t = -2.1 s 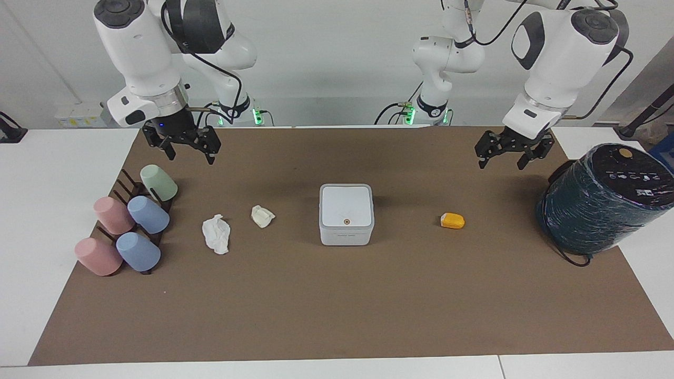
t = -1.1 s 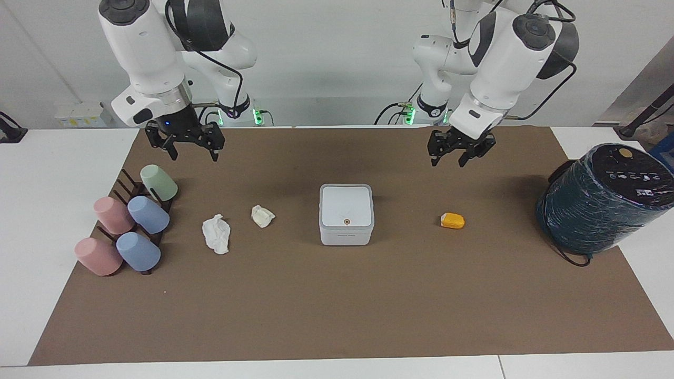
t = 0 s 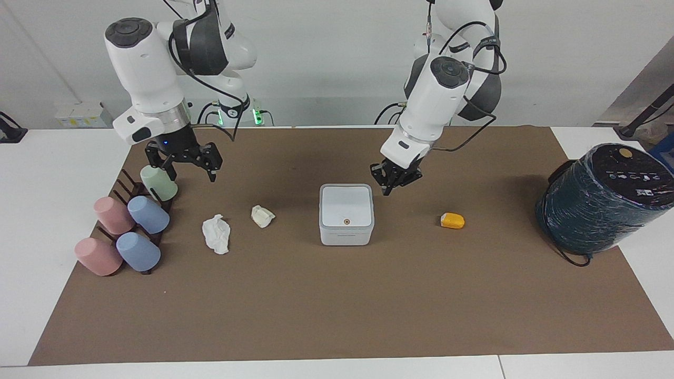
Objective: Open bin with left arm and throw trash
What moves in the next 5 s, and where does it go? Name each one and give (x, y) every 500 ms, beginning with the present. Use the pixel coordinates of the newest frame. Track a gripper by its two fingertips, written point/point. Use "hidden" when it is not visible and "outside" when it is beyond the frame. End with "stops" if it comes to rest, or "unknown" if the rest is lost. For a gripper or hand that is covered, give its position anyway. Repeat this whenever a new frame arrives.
large crumpled white tissue: (216, 234) (216, 234) (216, 234) (216, 234) (217, 237) (231, 236) (274, 229) (315, 221) (338, 216) (349, 213) (349, 212)
robot's left gripper: (385, 193)/(385, 193) (360, 205)/(360, 205) (349, 217)/(349, 217) (345, 214)/(345, 214) (384, 201)/(384, 201) (435, 218)/(439, 218) (442, 218)/(471, 223) (447, 213)/(475, 228) (449, 214)/(473, 232) (443, 215)/(465, 233) (437, 215)/(454, 231)
robot's right gripper: (176, 178)/(212, 180) (183, 215)/(216, 216) (197, 235)/(227, 236) (199, 234)/(228, 235) (209, 235)/(220, 236) (223, 231)/(225, 231) (277, 222)/(278, 223) (321, 214)/(322, 214) (336, 211)/(338, 212) (333, 199)/(350, 205) (297, 209)/(325, 218)

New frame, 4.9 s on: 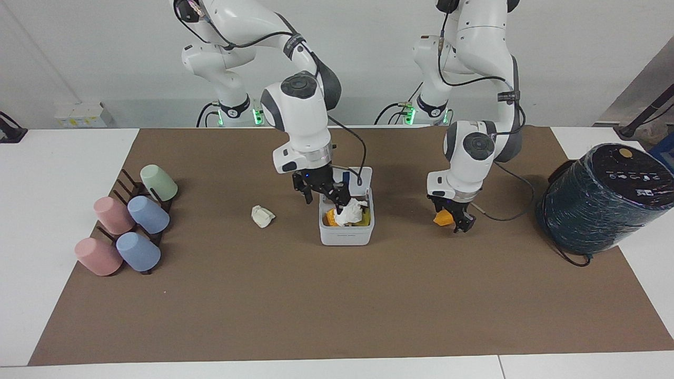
small crumpled white tissue: (262, 216) (262, 216) (262, 216) (263, 219) (253, 225) (237, 215) (247, 207) (297, 208) (330, 206) (343, 202) (339, 200)
small orange piece of trash: (444, 218) (444, 219) (449, 218) (412, 206) (365, 198) (354, 197) stops
robot's left gripper: (437, 214)/(456, 232) (439, 219)/(450, 226) (441, 219)/(454, 224) (401, 208)/(415, 209) (356, 201)/(370, 202) (339, 197)/(362, 199) (350, 191)/(381, 192) (421, 190)/(454, 190) (490, 190)/(525, 193) (499, 183)/(536, 185) (501, 176)/(538, 178)
robot's right gripper: (312, 203)/(339, 212) (267, 218)/(296, 223) (250, 213)/(274, 215) (262, 215)/(264, 215) (253, 221)/(254, 221) (236, 211)/(237, 211) (245, 201)/(246, 201) (296, 204)/(297, 204) (344, 202)/(345, 203) (333, 193)/(351, 197) (298, 187)/(329, 194)

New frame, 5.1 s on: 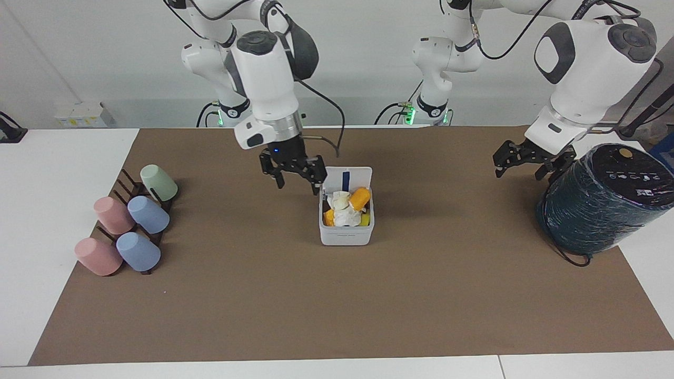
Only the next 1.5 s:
robot's right gripper: (284, 187)/(316, 193) (200, 180)/(235, 185) (163, 164)/(199, 171) (164, 156)/(200, 162)

